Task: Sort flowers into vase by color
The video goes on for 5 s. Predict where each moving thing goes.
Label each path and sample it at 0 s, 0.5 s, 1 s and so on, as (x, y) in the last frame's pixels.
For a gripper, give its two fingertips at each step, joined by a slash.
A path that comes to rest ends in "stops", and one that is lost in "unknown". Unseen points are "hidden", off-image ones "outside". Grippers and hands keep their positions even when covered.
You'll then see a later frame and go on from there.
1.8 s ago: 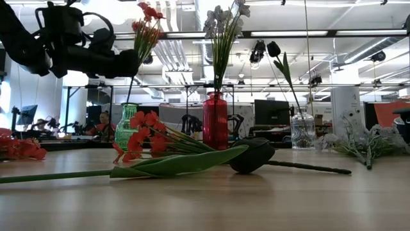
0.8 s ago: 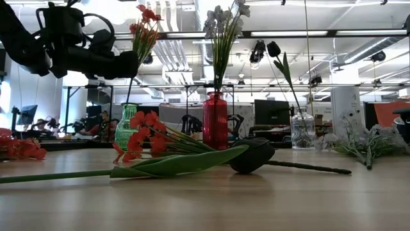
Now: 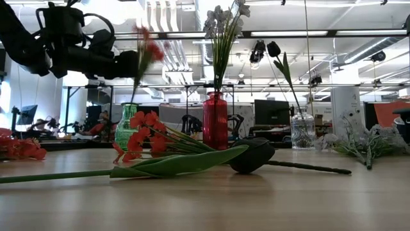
red flower bunch: (143, 65) (143, 81) stops
robot's left gripper: (134, 72)/(138, 72) (134, 72)/(138, 71) (134, 74)/(139, 74) (134, 76)/(139, 76) (131, 77)/(136, 77) (129, 77)/(133, 77) (134, 68)/(138, 66) (139, 33)/(139, 28) (144, 29)/(144, 26) (142, 42)/(141, 41) (133, 55)/(132, 55)
robot's right gripper: outside outside outside outside outside outside outside outside outside/(299, 20) (330, 74)/(348, 87) (360, 120)/(385, 119)

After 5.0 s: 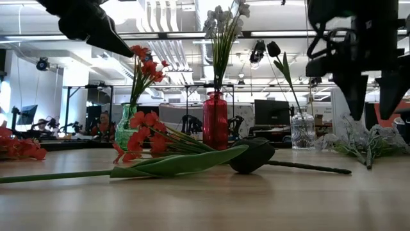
white flower bunch: (379, 144) (379, 144) (379, 144) (379, 144) (377, 143) (366, 142) (356, 138) (346, 116) (329, 67) (309, 23) (294, 8)
white flower bunch: (349, 142) (349, 142) (349, 142) (349, 142) (347, 142) (335, 142) (325, 142) stops
robot's left gripper: (133, 55)/(132, 55) (134, 52)/(133, 53) (134, 52)/(133, 53) (127, 57)/(126, 58) (119, 58)/(118, 59) (120, 57)/(119, 57) (120, 57)/(119, 57) (120, 57)/(119, 57) (120, 57)/(119, 57) (121, 56)/(120, 56) (123, 53)/(122, 53)
robot's right gripper: (360, 120)/(385, 119) (368, 135)/(393, 130) (372, 144)/(398, 140) (363, 145)/(389, 143) (364, 159)/(390, 159) (376, 161)/(381, 161) (389, 151)/(391, 151) (379, 123)/(380, 123) (336, 75)/(337, 75) (302, 27)/(303, 27) outside

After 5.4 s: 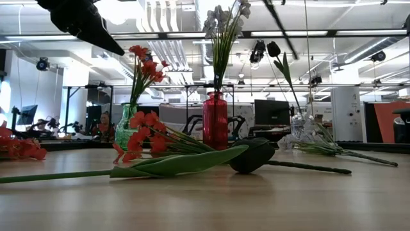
white flower bunch: (272, 6) (218, 7) (197, 7) (200, 9) (204, 13) (209, 18) (212, 24) (211, 27) (210, 30) stops
robot's right gripper: outside outside outside outside outside (211, 1)/(212, 2) (211, 7)/(212, 7) (208, 15)/(208, 15) (206, 15)/(206, 15) (207, 17)/(207, 17) (206, 20)/(207, 20)

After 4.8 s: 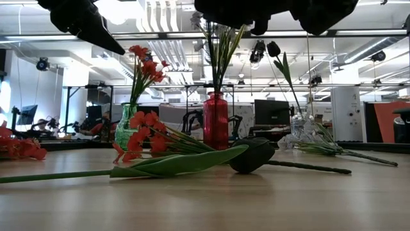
white flower bunch: (210, 32) (209, 33) (209, 35) (209, 35) (208, 37) stops
robot's left gripper: (124, 53)/(123, 53) (124, 53)/(123, 53) (124, 53)/(123, 53) (124, 53)/(123, 53) (124, 53)/(123, 53) (124, 53)/(123, 53) (124, 53)/(123, 53) (125, 52)/(124, 52) (146, 49)/(146, 46) (162, 72)/(164, 68) (192, 94)/(201, 93)
robot's right gripper: (206, 17)/(207, 18) (206, 20)/(207, 21) (205, 24)/(205, 24) (205, 24)/(205, 24) (205, 29)/(205, 29) (204, 32)/(205, 32) stops

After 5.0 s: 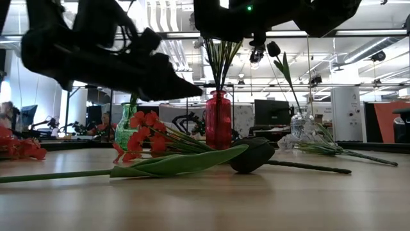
white flower bunch: (208, 40) (208, 40) (207, 40) (207, 40) (206, 40) (206, 40) (199, 42) (198, 42) (198, 43) (196, 45) (193, 46)
robot's left gripper: (192, 94)/(201, 93) (200, 109)/(211, 109) (209, 114)/(221, 115) (211, 114)/(219, 115) (211, 115)/(219, 115) (211, 114)/(219, 115) (211, 115)/(219, 116) (210, 115)/(219, 116) (210, 115)/(219, 116) (205, 118)/(216, 121) (205, 118)/(217, 121)
robot's right gripper: (203, 34)/(204, 34) (202, 34)/(203, 34) (202, 34)/(203, 34) (202, 34)/(203, 34) (202, 36)/(202, 36) (200, 36)/(203, 37) (199, 36)/(205, 37) (199, 35)/(208, 37) (198, 31)/(209, 34) (198, 30)/(209, 33) (199, 25)/(209, 29)

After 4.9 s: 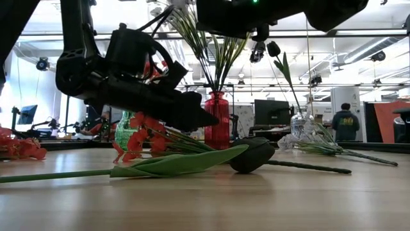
robot's left gripper: (205, 119)/(217, 121) (199, 118)/(211, 121) (186, 86)/(194, 82) (179, 40)/(185, 29) (184, 40)/(193, 31) (185, 45)/(195, 36) (188, 44)/(196, 36) (189, 43)/(194, 38) (190, 44)/(194, 40) (190, 45)/(193, 42) (190, 47)/(193, 45)
robot's right gripper: (198, 28)/(209, 31) (200, 18)/(211, 22) (200, 16)/(211, 20) (215, 13)/(223, 18) (226, 9)/(233, 13) (227, 9)/(233, 12) (227, 11)/(234, 13) (227, 11)/(233, 14) (230, 19)/(235, 24) (243, 40)/(243, 41) (248, 82)/(248, 82)

